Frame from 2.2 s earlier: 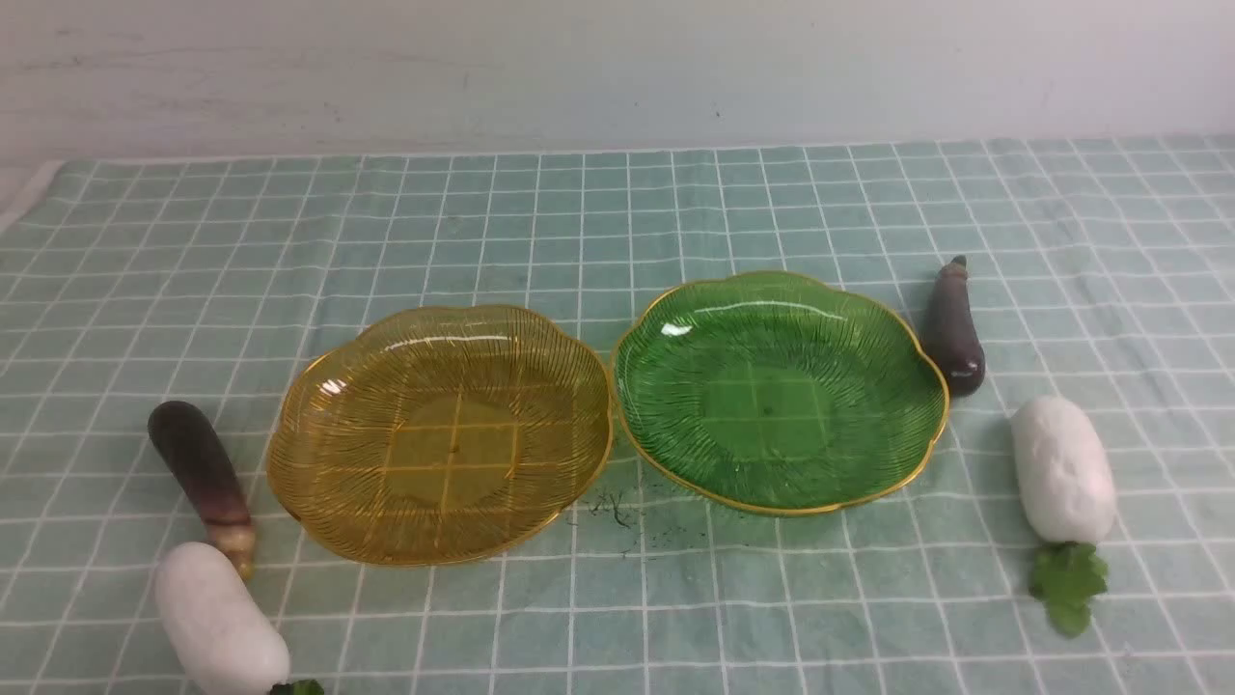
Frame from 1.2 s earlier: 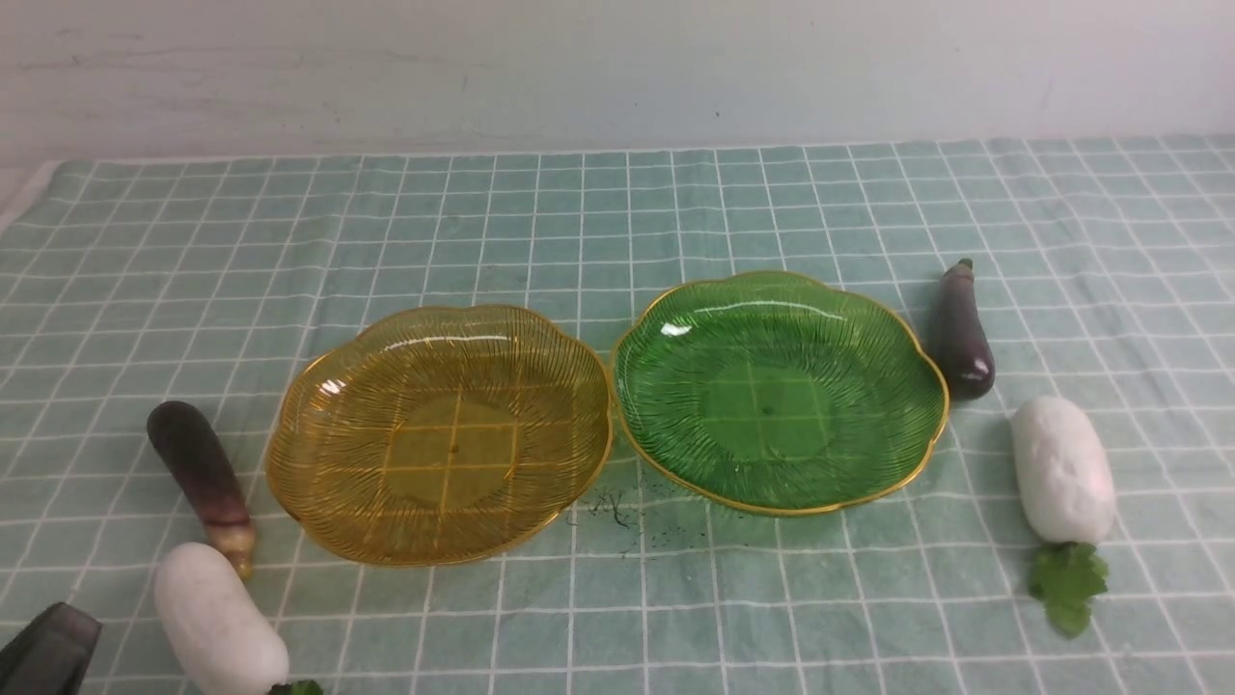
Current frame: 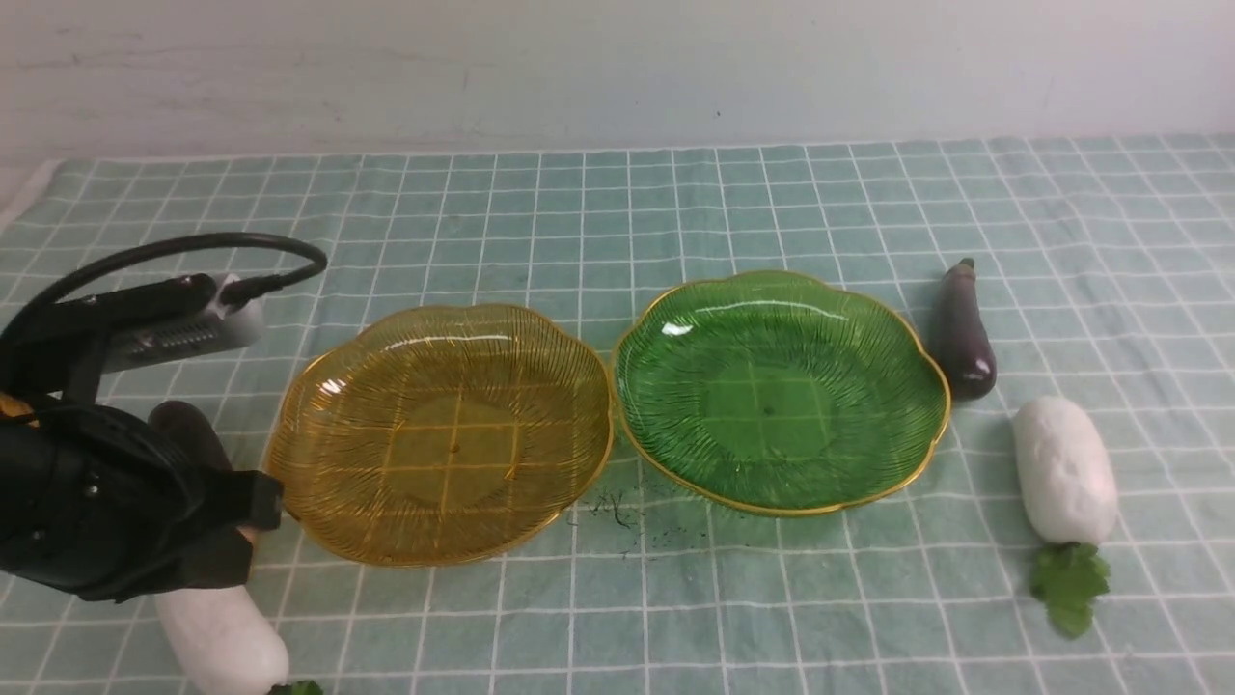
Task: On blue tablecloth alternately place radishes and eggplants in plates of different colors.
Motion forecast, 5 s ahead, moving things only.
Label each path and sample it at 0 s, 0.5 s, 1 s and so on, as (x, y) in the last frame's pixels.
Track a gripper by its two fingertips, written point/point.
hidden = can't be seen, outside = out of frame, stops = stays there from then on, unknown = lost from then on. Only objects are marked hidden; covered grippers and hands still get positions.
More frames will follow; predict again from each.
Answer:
white radish with green leaves: (226, 627) (226, 627) (226, 627) (213, 589) (211, 530) (294, 488) (377, 446) (425, 424) (448, 424) (423, 422) (418, 421)
white radish with green leaves: (1065, 496) (1065, 496) (1065, 496) (1065, 496) (1066, 496) (1069, 498) (1072, 500) (918, 395) (603, 348) (518, 412) (503, 430)
robot's left gripper: (236, 565)/(236, 565) (125, 589)/(167, 581) (143, 645)/(261, 608) (170, 685)/(253, 663) (203, 463)/(285, 451) (361, 383)/(420, 384) (382, 384)/(464, 382) (249, 289)/(250, 289) (179, 436)/(179, 436) (182, 425)/(182, 425) (133, 413)/(158, 401)
robot's right gripper: outside outside (1112, 458)/(1112, 458) (1099, 446)/(1100, 446) (1156, 420)/(1157, 420) (1093, 406)/(1123, 409) (1024, 471)/(1112, 474) (943, 295)/(1012, 308) (538, 334)/(597, 340) (508, 362)/(583, 370) (903, 133)/(916, 133)

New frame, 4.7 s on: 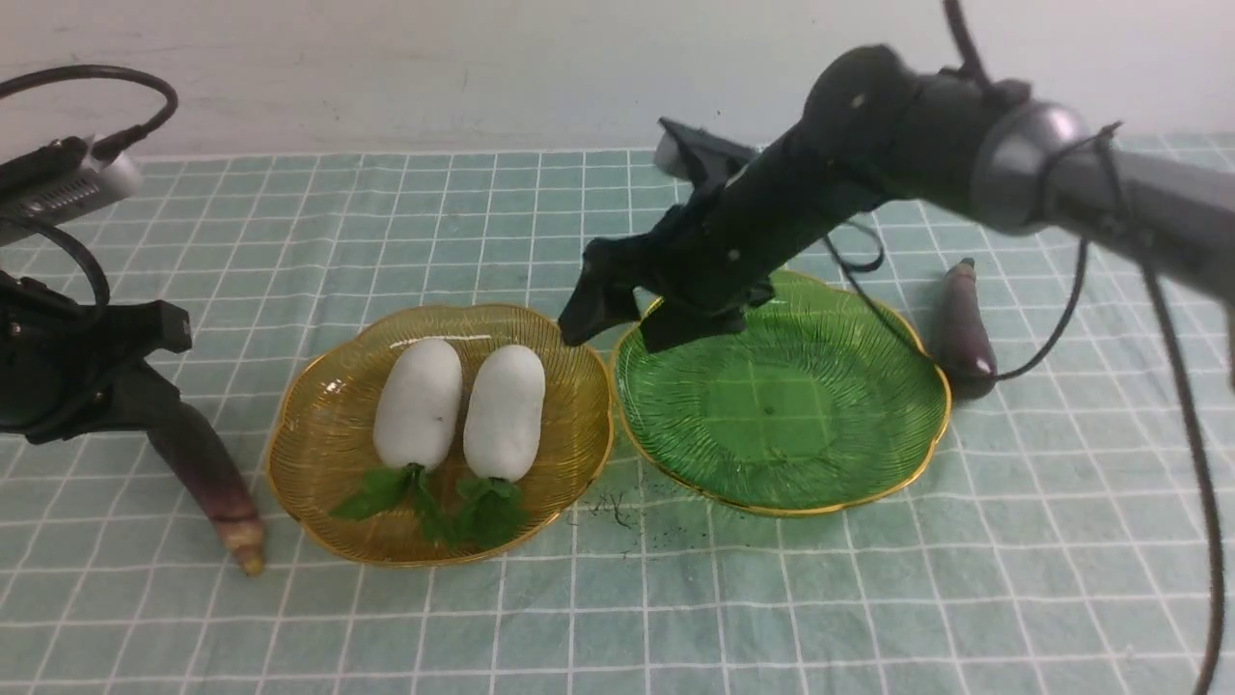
white radish with green leaves: (413, 421) (422, 422) (431, 422) stops
purple eggplant with pale stem: (205, 479) (190, 444) (176, 410) (250, 372) (681, 319) (733, 392) (776, 425) (766, 421) (740, 417) stops
dark glossy purple eggplant: (963, 338) (963, 338) (963, 338) (963, 338) (963, 338) (963, 338) (1054, 230) (928, 310) (821, 370) (829, 391) (854, 397)
robot's left gripper: (163, 401)/(164, 401) (132, 446)/(198, 415) (161, 484)/(224, 453) (313, 215)/(360, 205) (688, 320)/(732, 317) (700, 372)/(767, 364) (660, 297)/(668, 296) (471, 176)/(471, 176) (327, 314)/(327, 314) (266, 327)/(266, 327) (272, 321)/(272, 321)
robot's right gripper: (585, 320)/(652, 327) (1112, 22)/(1112, 22) (1126, 30)/(1126, 30) (1111, 109)/(1111, 109) (991, 278)/(1019, 279) (933, 319)/(1001, 324) (1008, 230)/(1059, 234) (847, 299)/(893, 305) (814, 338)/(890, 354) (1081, 91)/(1122, 92) outside

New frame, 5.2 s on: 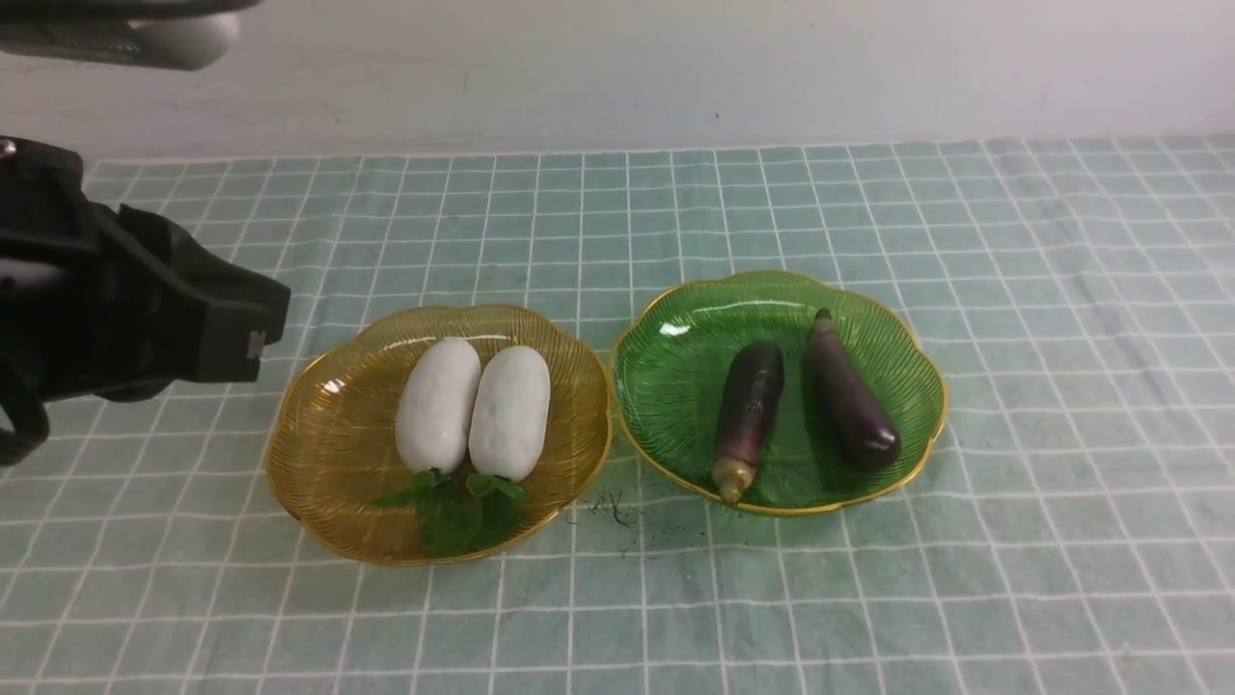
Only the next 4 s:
robot's left gripper: (277, 307)/(277, 307) outside outside (34, 656)/(34, 656) outside stops

